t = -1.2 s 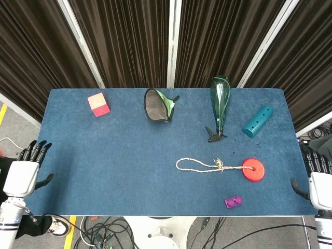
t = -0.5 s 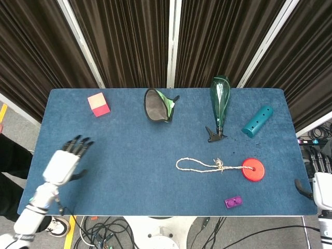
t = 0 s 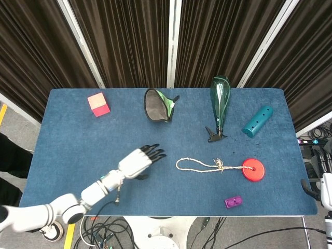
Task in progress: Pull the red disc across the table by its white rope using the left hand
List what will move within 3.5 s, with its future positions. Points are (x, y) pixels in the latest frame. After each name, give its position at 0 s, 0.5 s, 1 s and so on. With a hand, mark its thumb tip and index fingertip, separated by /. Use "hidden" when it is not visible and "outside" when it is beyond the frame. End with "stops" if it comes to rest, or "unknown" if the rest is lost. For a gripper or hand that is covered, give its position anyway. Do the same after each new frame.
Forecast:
red disc: (253, 170) (253, 170) (250, 170) (234, 169) (212, 167) (148, 157) (102, 151) (102, 151)
white rope: (212, 165) (212, 165) (209, 166) (194, 169) (175, 164) (109, 149) (63, 149) (83, 148)
left robot hand: (148, 176)/(166, 155) (167, 182)/(187, 165) (169, 181)/(187, 167) (161, 178)/(178, 164) (141, 168)/(147, 160) (73, 151)/(76, 144) (28, 156)/(31, 148) (80, 147)/(84, 137)
right robot hand: (303, 180)/(315, 150) (306, 181)/(320, 151) (306, 181)/(319, 151) (304, 180)/(317, 151) (302, 180)/(314, 150) (299, 180)/(311, 150) (294, 180)/(303, 151) (296, 181)/(306, 151)

